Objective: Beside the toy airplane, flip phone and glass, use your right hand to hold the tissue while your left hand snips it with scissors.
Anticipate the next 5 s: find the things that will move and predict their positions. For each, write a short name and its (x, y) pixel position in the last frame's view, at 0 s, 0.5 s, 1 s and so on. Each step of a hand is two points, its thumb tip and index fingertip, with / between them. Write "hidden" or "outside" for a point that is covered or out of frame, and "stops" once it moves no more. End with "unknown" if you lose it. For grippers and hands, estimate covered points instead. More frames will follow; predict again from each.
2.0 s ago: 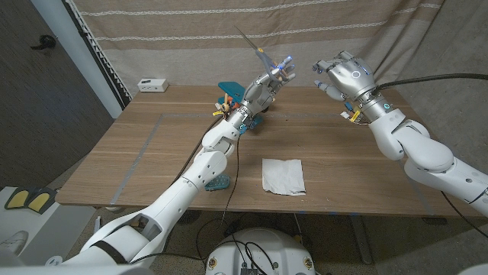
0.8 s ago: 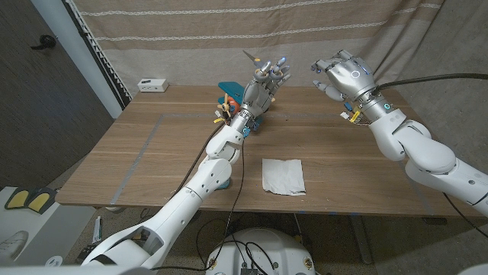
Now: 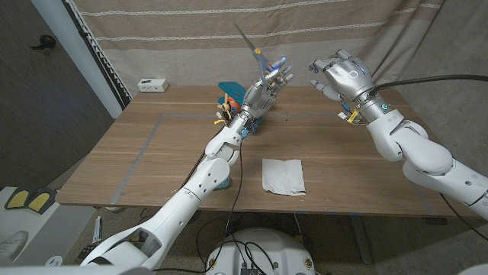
blue and orange scissors: (260, 58) (259, 62) (257, 66) (257, 66) (257, 66) (258, 64) (260, 64) (263, 64) (265, 68) (269, 74) (267, 79)
left robot hand: (276, 70)/(284, 59) (278, 68)/(286, 61) (281, 65)/(289, 64) (281, 65)/(287, 64) (279, 67)/(284, 70) (279, 70)/(282, 75) (279, 73)/(281, 79) (280, 75)/(281, 83) (280, 79)/(279, 89) (278, 89)/(274, 98) (271, 90)/(271, 101)

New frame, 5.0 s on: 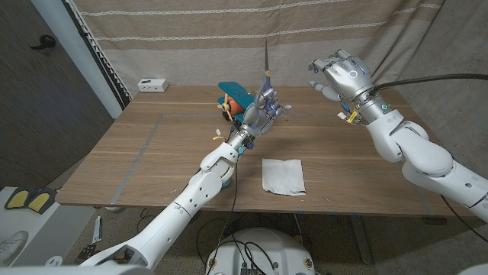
blue and orange scissors: (267, 79) (260, 77) (249, 78) (239, 81) (237, 81) (235, 80) (237, 79) (238, 80) (239, 80) (237, 80) (234, 78)
left robot hand: (271, 90)/(271, 101) (265, 88)/(267, 97) (254, 87)/(260, 93) (242, 87)/(253, 94) (237, 86)/(252, 95) (235, 83)/(250, 91) (236, 81)/(253, 90) (237, 81)/(256, 89) (237, 82)/(258, 89) (236, 81)/(257, 88) (232, 79)/(254, 87)

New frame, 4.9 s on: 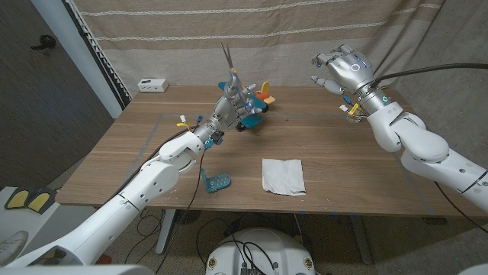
blue and orange scissors: (235, 78) (232, 79) (226, 79) (220, 82) (221, 87) (222, 90) (220, 92) (216, 94) (203, 108) (204, 108) (209, 111)
left robot hand: (233, 79)/(255, 86) (230, 79)/(250, 89) (226, 79)/(245, 89) (219, 82)/(239, 94) (221, 84)/(239, 99) (222, 87)/(238, 105) (220, 89)/(231, 108) (217, 89)/(230, 110) (217, 95)/(230, 121) stops
right robot hand: (312, 77)/(313, 63) (313, 78)/(314, 63) (314, 78)/(315, 63) (314, 77)/(316, 63) (315, 75)/(317, 60) (316, 73)/(318, 57) (317, 70)/(319, 54) (318, 69)/(320, 53) stops

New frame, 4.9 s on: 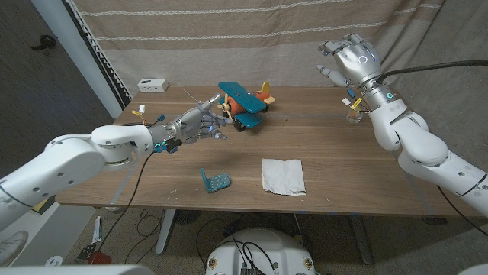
blue and orange scissors: (207, 110) (214, 113) (221, 113) (229, 110) (235, 104) (235, 95) (237, 90) (237, 84) (236, 77) stops
left robot hand: (219, 96)/(231, 121) (222, 98)/(231, 118) (224, 98)/(231, 115) (226, 97)/(233, 109) (228, 94)/(237, 104) (231, 90)/(240, 101) (231, 86)/(244, 96) (231, 81)/(248, 89) (230, 75)/(251, 80) (230, 74)/(254, 75) (230, 75)/(256, 75)

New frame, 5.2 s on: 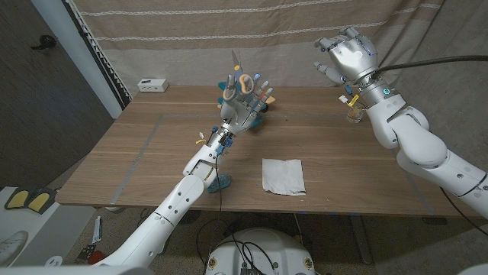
blue and orange scissors: (238, 76) (239, 80) (239, 84) (241, 86) (242, 86) (242, 85) (242, 85) (242, 85) (242, 86) stops
left robot hand: (230, 76)/(257, 76) (232, 79)/(258, 79) (234, 80)/(258, 81) (241, 83)/(258, 83) (244, 84)/(259, 83) (243, 84)/(260, 81) (244, 85)/(261, 82) (244, 85)/(260, 83) (245, 87)/(258, 86) (246, 91)/(257, 92) (245, 92)/(254, 95)

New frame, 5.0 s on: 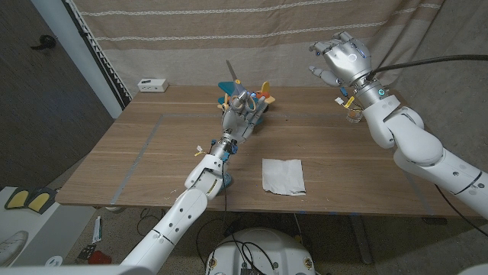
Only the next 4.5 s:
blue and orange scissors: (240, 89) (237, 89) (236, 91) (235, 92) (233, 93) (230, 93) (228, 92) (227, 92) (223, 91) (215, 87)
left robot hand: (245, 92)/(254, 95) (243, 93)/(251, 96) (240, 93)/(249, 99) (237, 92)/(247, 102) (232, 90)/(245, 105) (227, 89)/(240, 105) (223, 88)/(238, 103) (222, 87)/(238, 103) (217, 84)/(233, 102) (207, 80)/(226, 98)

